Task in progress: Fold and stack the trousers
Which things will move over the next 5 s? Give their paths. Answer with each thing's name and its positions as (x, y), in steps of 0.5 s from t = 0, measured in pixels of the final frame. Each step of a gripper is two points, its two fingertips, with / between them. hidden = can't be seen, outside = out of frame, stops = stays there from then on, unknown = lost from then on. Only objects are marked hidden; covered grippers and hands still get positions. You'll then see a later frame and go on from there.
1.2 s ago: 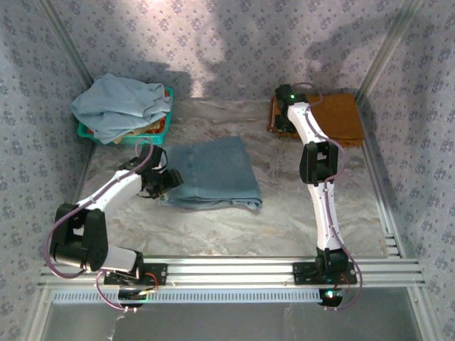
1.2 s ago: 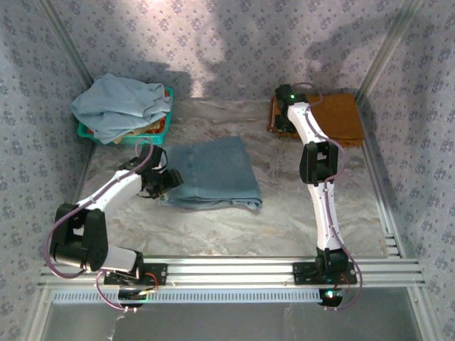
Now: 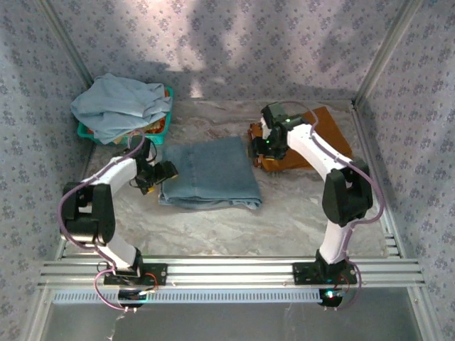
folded blue jeans: (209, 174) (209, 174) (208, 174) (211, 174) (212, 172) (220, 156) (273, 128) (302, 129) (300, 134) stops
robot's left gripper: (155, 188)/(174, 176) (160, 188)/(175, 177) (160, 188)/(176, 177) (176, 181)/(178, 179) (173, 178)/(174, 177) (172, 162)/(174, 161) (228, 131)/(230, 131) (261, 132)/(262, 131) (254, 143)/(268, 138) (249, 131)/(263, 126) (260, 133)/(260, 133)
robot's right gripper: (252, 156)/(266, 158) (240, 172)/(255, 172) (237, 178)/(249, 179) (241, 179)/(242, 179) (242, 173)/(244, 174) (245, 158)/(247, 158) (307, 123)/(309, 124) (335, 124)/(336, 124) (337, 124)/(347, 130) (324, 121)/(332, 126) (302, 144)/(304, 145)

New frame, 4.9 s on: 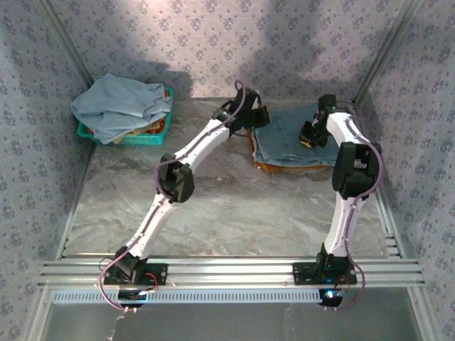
folded blue jeans: (299, 136) (298, 136) (297, 136) (305, 132) (318, 124) (327, 118) stops
folded brown trousers: (300, 141) (300, 141) (300, 141) (307, 136) (319, 127) (328, 121) stops
robot's left gripper: (266, 119)/(267, 119) (253, 135)/(258, 133) (186, 160)/(207, 156) (163, 194)/(185, 187) (162, 196)/(184, 188) (164, 187)/(186, 179) (145, 164)/(172, 157) (131, 161)/(160, 158) (125, 168)/(151, 164) (125, 173)/(149, 169) (129, 164)/(152, 161)
robot's right gripper: (303, 142)/(305, 143) (298, 141)/(305, 146) (267, 161)/(281, 165) (266, 170)/(279, 173) (291, 148)/(302, 153) (286, 140)/(298, 145) (283, 144)/(304, 154) (291, 126)/(318, 135) (286, 140)/(313, 136) (295, 160)/(321, 157) (299, 170)/(322, 169)

